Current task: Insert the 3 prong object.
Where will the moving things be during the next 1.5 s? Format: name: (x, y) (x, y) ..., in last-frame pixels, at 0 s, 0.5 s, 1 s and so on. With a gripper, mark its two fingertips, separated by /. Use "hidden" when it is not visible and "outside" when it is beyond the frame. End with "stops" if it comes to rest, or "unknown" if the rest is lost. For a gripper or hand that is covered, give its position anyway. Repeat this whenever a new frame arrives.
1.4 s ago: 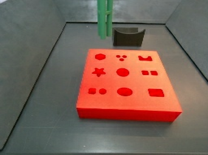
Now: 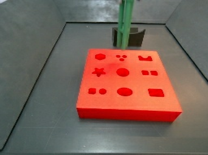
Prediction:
green three-prong peg: (125, 19) (131, 25) (129, 30) (127, 37)
gripper: outside/(120, 2) (142, 12)/(128, 13) (138, 19)/(124, 20) (135, 25)/(122, 26)

